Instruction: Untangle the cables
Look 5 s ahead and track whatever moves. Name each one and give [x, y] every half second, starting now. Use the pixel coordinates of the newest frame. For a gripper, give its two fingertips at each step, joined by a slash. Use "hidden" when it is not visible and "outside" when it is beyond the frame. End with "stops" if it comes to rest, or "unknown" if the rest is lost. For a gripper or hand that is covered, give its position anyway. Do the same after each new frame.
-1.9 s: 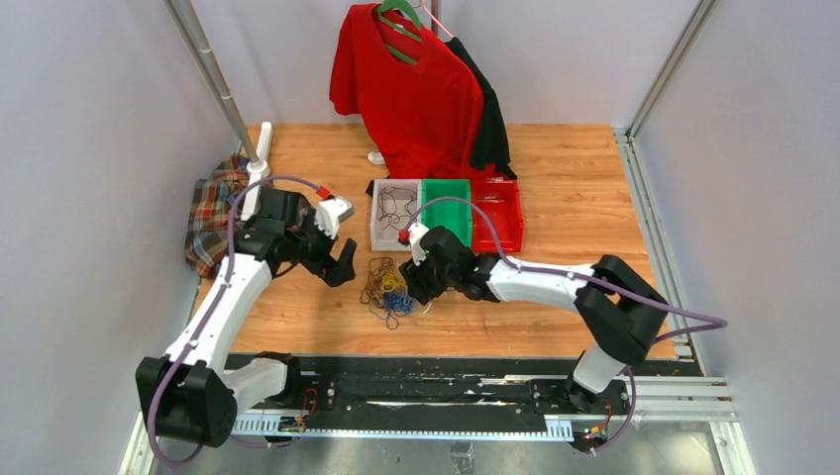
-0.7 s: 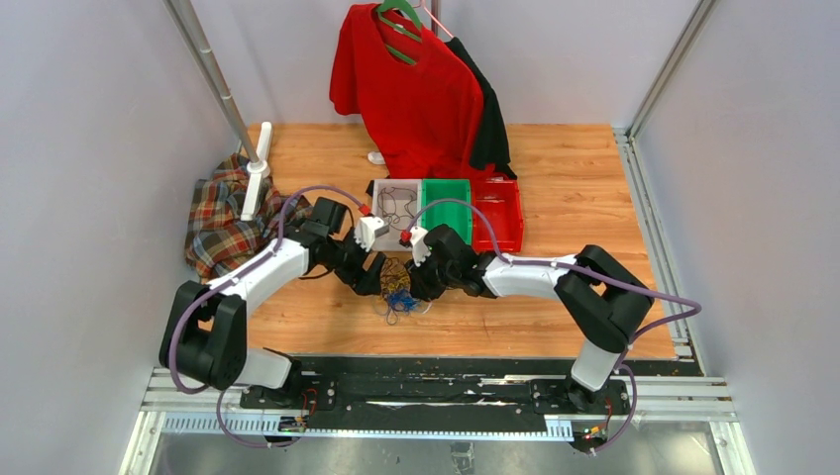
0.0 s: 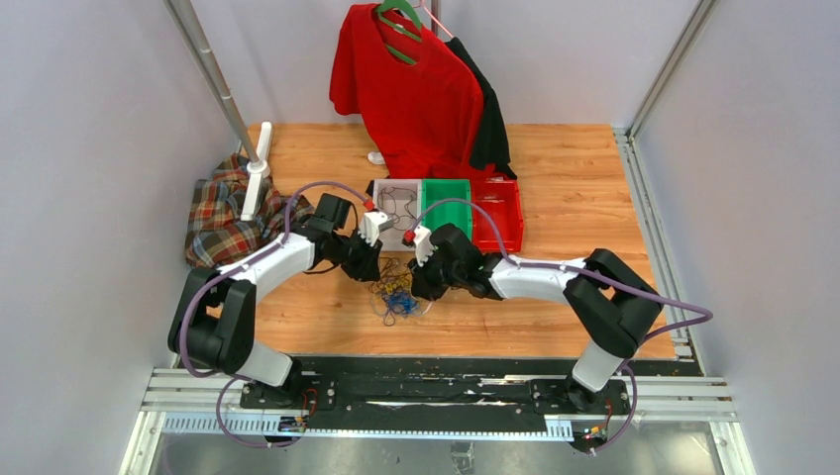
robot's left gripper: [378, 276]/[380, 278] [376, 268]/[376, 268] [357, 256]/[379, 277] [354, 257]/[377, 276] [368, 267]/[387, 285] [377, 270]/[389, 289] [380, 275]/[390, 286] stops
robot's right gripper: [412, 292]/[413, 290] [411, 277]/[421, 266] [393, 268]/[403, 259] [390, 268]/[390, 268] [383, 266]/[384, 266] [382, 259]/[382, 259] [405, 265]/[409, 261] [410, 265]/[419, 256] [396, 266]/[408, 253] [390, 267]/[400, 254] [385, 273]/[395, 260]

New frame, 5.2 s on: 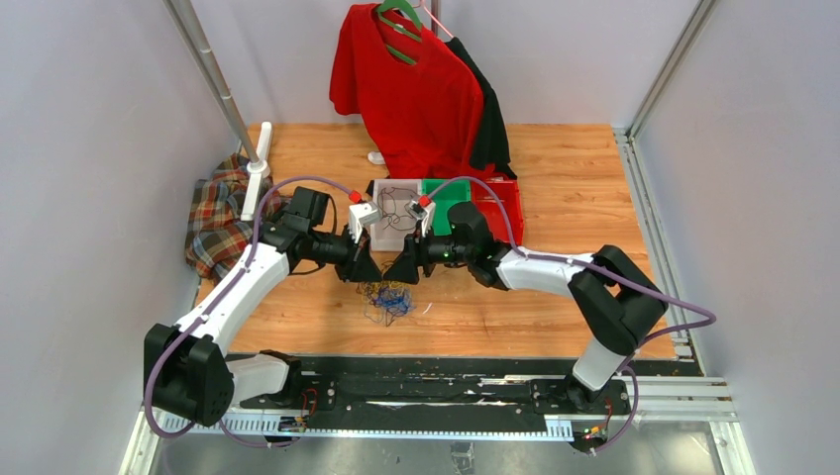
robot's left gripper: [382, 278]/[382, 278] [381, 277]/[381, 277] [381, 274]/[381, 274] [376, 267]/[383, 281] [380, 266]/[385, 277] [385, 266]/[386, 272] [384, 272]/[385, 278] [384, 278]/[384, 278] [380, 277]/[380, 277] [375, 260]/[375, 260] [375, 259]/[375, 259]
robot's right gripper: [384, 275]/[392, 264] [384, 269]/[384, 268] [392, 269]/[393, 268] [393, 267]/[394, 266] [387, 267]/[387, 267] [384, 277]/[384, 277] [384, 279]/[384, 279] [385, 282]/[385, 282] [384, 285]/[392, 270] [388, 262]/[402, 242] [380, 265]/[394, 244]

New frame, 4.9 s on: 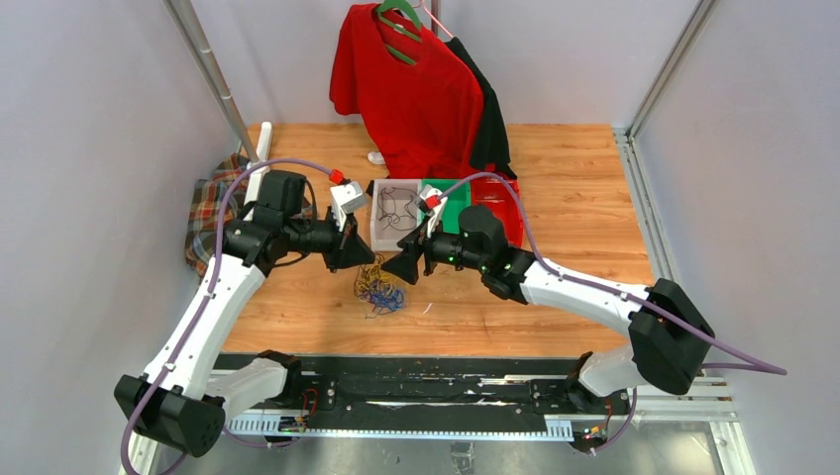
brown cable: [370, 282] [368, 284] [366, 286] [385, 258] [371, 258] [360, 251] [349, 221] [340, 208] [334, 216] [327, 225] [314, 215]
yellow cable: [375, 278] [377, 281] [378, 283] [393, 276] [381, 278] [374, 286] [387, 281] [388, 278] [371, 283] [355, 288] [350, 288]
blue cable: [385, 300] [389, 308] [394, 316] [396, 307] [391, 305] [391, 306] [394, 305] [399, 303] [405, 299] stops
robot's left gripper: [375, 258]/[375, 259] [376, 255]/[376, 255] [379, 241]/[379, 242] [370, 213]/[370, 213] [366, 209]/[366, 209] [359, 190]/[359, 190] [315, 136]/[315, 136] [243, 68]/[244, 68] [204, 44]/[204, 44] [288, 106]/[288, 106] [259, 97]/[259, 97]
robot's right gripper: [382, 266]/[396, 245] [368, 259]/[384, 239] [367, 253]/[385, 235] [403, 267]/[421, 255] [394, 245]/[415, 223] [344, 268]/[358, 245] [374, 273]/[386, 257] [401, 285]/[415, 269] [409, 284]/[428, 263] [351, 256]/[366, 226] [334, 259]/[342, 245]

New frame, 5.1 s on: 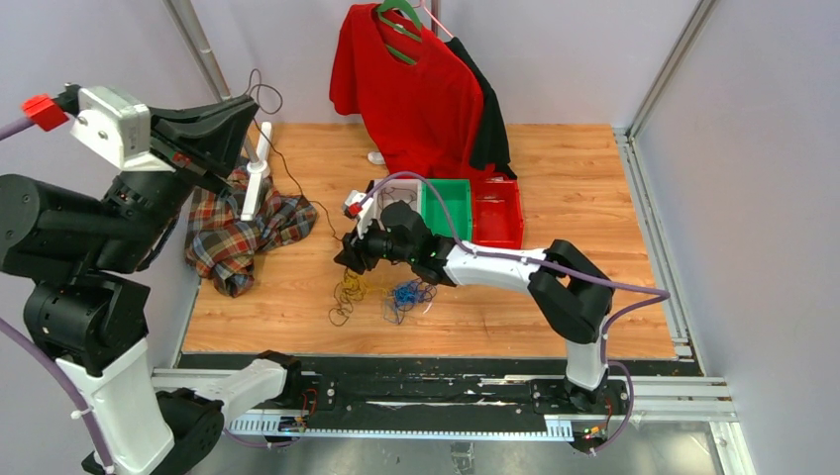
brown cable: [312, 214] [282, 177] [321, 209] [351, 279] [344, 303] [343, 304] [342, 303] [340, 293] stops
yellow cable: [349, 287] [358, 267] [396, 269] [393, 266] [381, 265] [378, 266] [376, 269] [372, 263] [355, 249] [355, 252] [356, 258]
robot's left gripper: [255, 95]/[255, 96] [186, 69]/[186, 70] [215, 116]/[216, 116] [316, 252]/[320, 255] [346, 256]/[363, 285] [355, 258]/[373, 277] [364, 257]/[367, 260] [356, 253]/[356, 253] [341, 225]/[341, 225] [342, 240]/[342, 240] [346, 247]/[346, 247]
robot's right gripper: [335, 258]/[343, 246] [371, 256]/[377, 249] [408, 259]/[411, 257] [401, 251]/[401, 250] [384, 243]/[385, 243] [381, 253]/[382, 252] [379, 257]/[380, 256] [396, 261]/[397, 261] [423, 279]/[424, 278] [401, 265]/[420, 249] [350, 255]/[366, 233]

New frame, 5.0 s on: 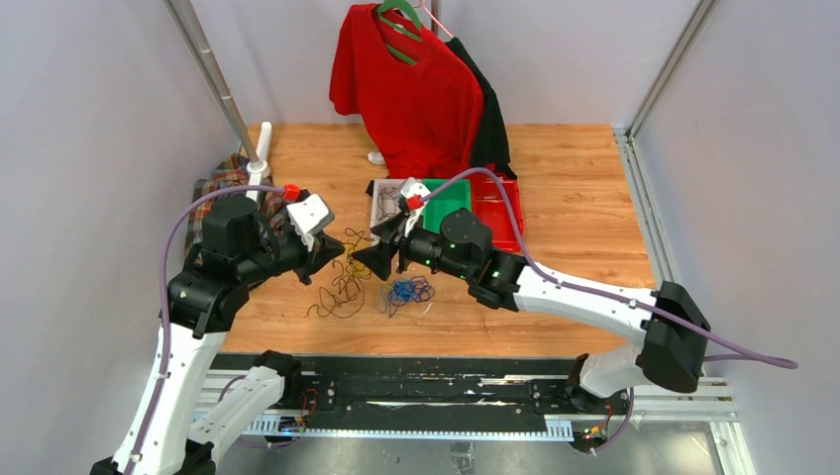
brown cable: [340, 287] [339, 285] [337, 291] [336, 295] [353, 295] [357, 295] [355, 293] [354, 293] [353, 293] [343, 293] [345, 290]
yellow cable: [356, 258] [354, 249] [380, 256] [387, 260] [389, 264] [386, 262] [389, 260] [387, 260] [382, 262] [356, 265] [353, 263]
robot's left gripper: [345, 247]/[345, 247] [344, 247]/[344, 247] [338, 247]/[338, 247] [340, 251]/[341, 252] [349, 261]/[361, 289] [357, 262]/[370, 284] [350, 253]/[350, 253] [358, 255]/[371, 277] [363, 257]/[363, 258] [341, 248]/[342, 249] [338, 239]/[338, 239]
robot's right gripper: [352, 254]/[369, 231] [360, 247]/[361, 246] [393, 252]/[394, 251] [394, 256]/[395, 255] [398, 258]/[399, 256] [394, 259]/[395, 258] [400, 260]/[401, 259] [394, 259]/[395, 258] [392, 259]/[393, 258] [397, 258]/[399, 256] [404, 270]/[423, 248]

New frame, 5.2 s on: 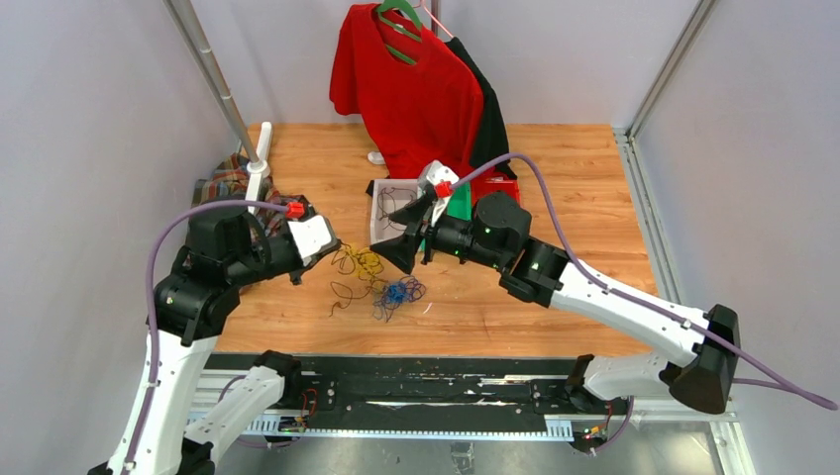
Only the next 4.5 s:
brown cable: [349, 287] [347, 299] [345, 304] [318, 314] [331, 298] [327, 247] [300, 169] [307, 161] [336, 219] [331, 234]
yellow cable: [360, 260] [353, 281] [354, 287] [338, 300] [343, 284] [357, 272] [386, 296] [421, 311] [437, 335] [437, 335]
robot's left gripper: [341, 243]/[341, 243] [342, 251]/[342, 252] [341, 257]/[341, 257] [340, 239]/[340, 239] [334, 223]/[334, 224] [310, 173]/[310, 173] [261, 111]/[261, 111] [259, 99]/[259, 99] [316, 166]/[316, 166] [316, 193]/[317, 193]
robot's right gripper: [371, 245]/[387, 217] [335, 267]/[339, 247] [335, 268]/[335, 260] [325, 281]/[325, 271] [324, 272]/[326, 266] [343, 281]/[344, 278] [383, 296]/[385, 294] [409, 302]/[424, 284] [385, 244]/[404, 214] [354, 215]/[368, 185]

